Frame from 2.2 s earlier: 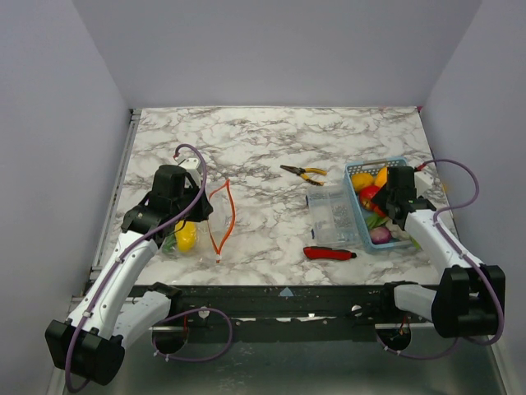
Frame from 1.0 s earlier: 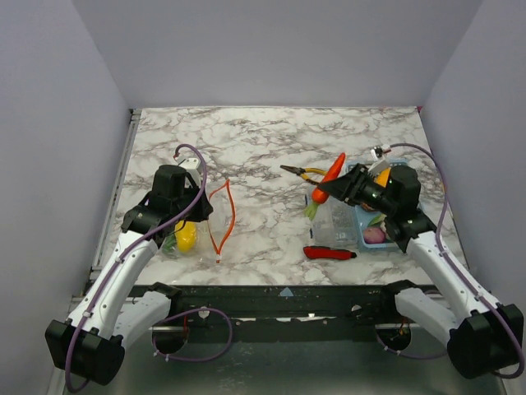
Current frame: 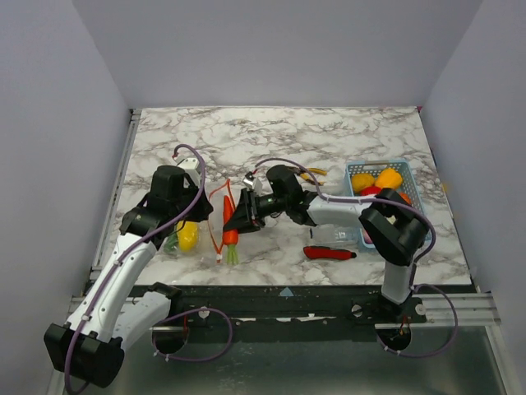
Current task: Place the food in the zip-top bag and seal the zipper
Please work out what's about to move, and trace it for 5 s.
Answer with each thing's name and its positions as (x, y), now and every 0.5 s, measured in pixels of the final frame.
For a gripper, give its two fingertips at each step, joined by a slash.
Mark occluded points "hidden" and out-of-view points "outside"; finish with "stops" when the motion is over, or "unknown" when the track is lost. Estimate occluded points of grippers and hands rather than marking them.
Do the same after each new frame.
orange carrot with green top: (229, 227) (220, 221) (218, 207) (224, 211) (216, 217) (209, 226) (203, 223) (203, 219) (194, 217) stops
yellow lemon-like fruit: (187, 235) (187, 235) (190, 228) (191, 223) (191, 228) (189, 235) (187, 234) stops
green cucumber: (172, 239) (172, 236) (174, 230) (176, 224) (174, 227) (171, 234) (170, 232) hidden hidden hidden hidden
robot's right gripper: (225, 231)/(229, 234) (216, 222)/(220, 227) (214, 211)/(219, 214) (222, 210)/(227, 213) (216, 205)/(227, 211) (221, 227)/(233, 227) (221, 234)/(227, 232) (215, 221)/(216, 221) (208, 215)/(216, 216) (256, 214)/(265, 213) (360, 181)/(381, 198)

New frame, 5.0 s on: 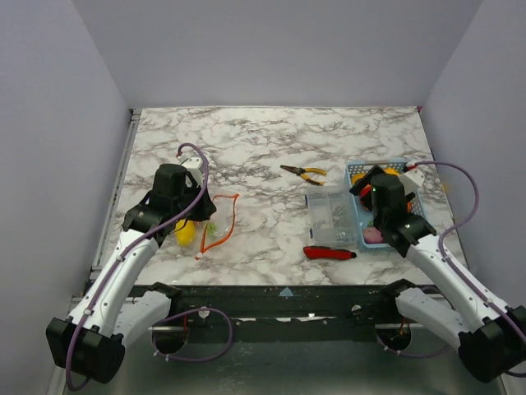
red apple: (372, 197) (372, 198) (371, 198) (371, 196) (367, 186) (311, 188) (247, 226) (226, 218) (221, 207) (219, 220) (219, 225)
robot's right gripper: (358, 181)/(380, 197) (365, 188)/(385, 207) (364, 187)/(384, 204) (367, 189)/(383, 201) (378, 173)/(394, 186) (312, 184)/(323, 186) (248, 223)/(258, 219) (222, 217)/(233, 217) (217, 201)/(229, 205) (215, 208)/(232, 212) (234, 214)/(244, 215)

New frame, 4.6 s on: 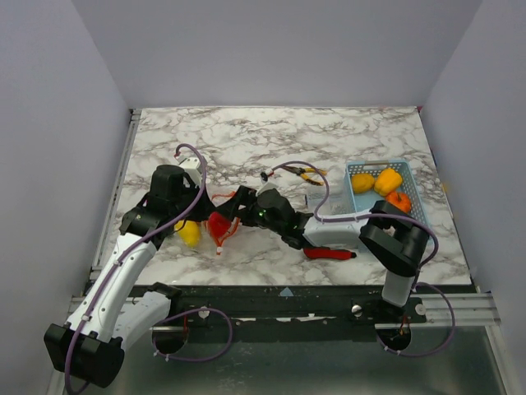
clear zip-top bag with orange zipper: (205, 222) (205, 223) (205, 223) (195, 217) (185, 211) (189, 214) (199, 217) stops
red apple: (219, 224) (219, 225) (219, 225) (202, 219) (186, 213) (191, 214) (203, 213) stops
green cucumber: hidden hidden hidden hidden hidden (174, 215) (177, 229) (177, 230) hidden hidden hidden
robot's left gripper: (215, 207)/(215, 207) (215, 207)/(215, 207) (215, 207)/(215, 207) (208, 205)/(208, 205) (172, 195)/(172, 195) (167, 196)/(167, 196) (188, 200)/(188, 200) stops
robot's right gripper: (217, 209)/(234, 212) (237, 219)/(246, 220) (232, 234)/(238, 233) (216, 223)/(216, 223) (200, 211)/(200, 211) (206, 214)/(207, 214) (225, 207)/(230, 206) (294, 200)/(311, 201) (378, 185)/(397, 200) (395, 191)/(409, 206) (395, 195)/(404, 203)

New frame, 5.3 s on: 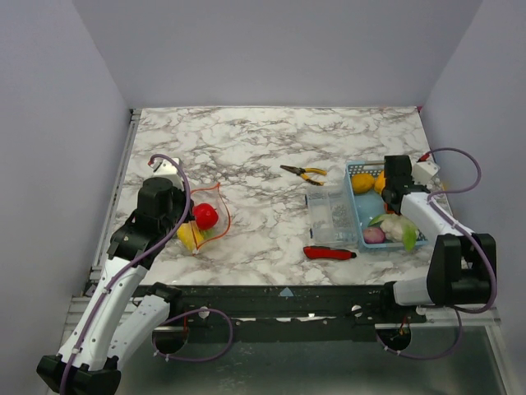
clear zip-top bag with orange zipper: (202, 219) (202, 219) (202, 219) (202, 219) (202, 219) (202, 219) (202, 219) (202, 219) (202, 219) (208, 221) (229, 223)
orange carrot with green top: hidden hidden hidden hidden hidden hidden hidden hidden hidden (203, 225) (230, 230)
red apple: (205, 216) (205, 216) (205, 217) (205, 217) (206, 217) (206, 217) (206, 217) (206, 217) (208, 216) (219, 214) (241, 219)
yellow bell pepper: (388, 183) (387, 184) (387, 182) (386, 184) (385, 181) (386, 178) (373, 171) (288, 184) (220, 222) (205, 200) (211, 225)
small orange pumpkin: (397, 203) (397, 203) (397, 203) (397, 203) (395, 203) (390, 202) stops
yellow lemon-like fruit: (190, 236) (190, 236) (190, 236) (190, 236) (190, 236) (190, 236) (190, 236) (190, 236) (192, 237) (207, 240) (234, 248)
green cucumber: hidden hidden hidden hidden hidden hidden hidden hidden hidden (189, 242) (221, 250)
robot's left gripper: (191, 201)/(191, 201) (192, 201)/(192, 201) (192, 201)/(193, 201) (192, 201)/(193, 201) (194, 202)/(194, 202) (194, 202)/(194, 202) (194, 202)/(194, 202) (195, 202)/(195, 202) (195, 202)/(196, 202) (213, 199)/(213, 199) (215, 195)/(215, 195)
robot's right gripper: (397, 195)/(404, 201) (400, 196)/(401, 197) (408, 180)/(411, 183) (387, 181)/(403, 193) (384, 171)/(403, 185) (383, 176)/(394, 184) (386, 161)/(401, 171) (290, 184)/(300, 182) (217, 231)/(225, 224) (197, 199)/(210, 197) (225, 202)/(249, 198)

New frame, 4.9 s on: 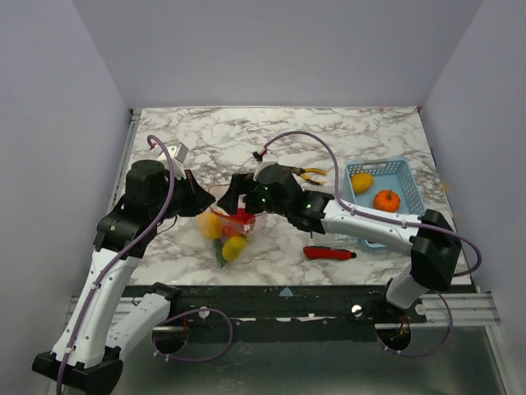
purple onion: hidden hidden (376, 235) (376, 235) (376, 235) (372, 233) (372, 229) (372, 209) (323, 203) (258, 210) (241, 215)
robot's right gripper: (219, 202)/(242, 199) (259, 195)/(286, 193) (364, 199)/(385, 213) (378, 214)/(395, 229) (369, 228)/(385, 240) (364, 226)/(382, 240) (366, 226)/(381, 237) (376, 208)/(392, 220) (325, 183)/(339, 189) (245, 214)/(260, 210) (232, 198)/(252, 195)

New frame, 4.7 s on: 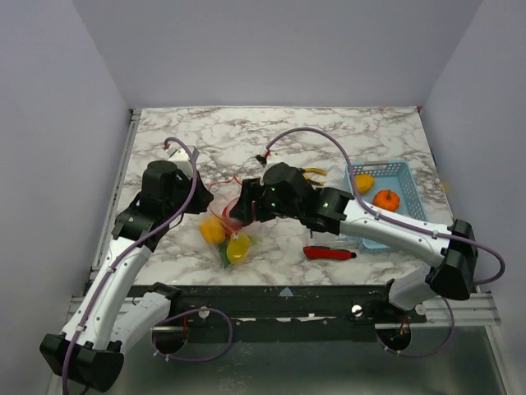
purple onion: (238, 213) (244, 216) (250, 220) stops
small orange pumpkin: (386, 202) (386, 202) (386, 202) hidden (385, 202) (384, 202) (384, 196) (385, 185) (337, 180) (270, 192) (233, 202)
robot's right gripper: (234, 211)/(251, 207) (231, 200)/(256, 195) (263, 197)/(290, 194) (362, 176)/(388, 190) (376, 186)/(400, 201) (375, 197)/(398, 211) (375, 197)/(395, 209) (376, 180)/(396, 193) (338, 171)/(354, 177) (248, 208)/(263, 203) (223, 203)/(247, 197)

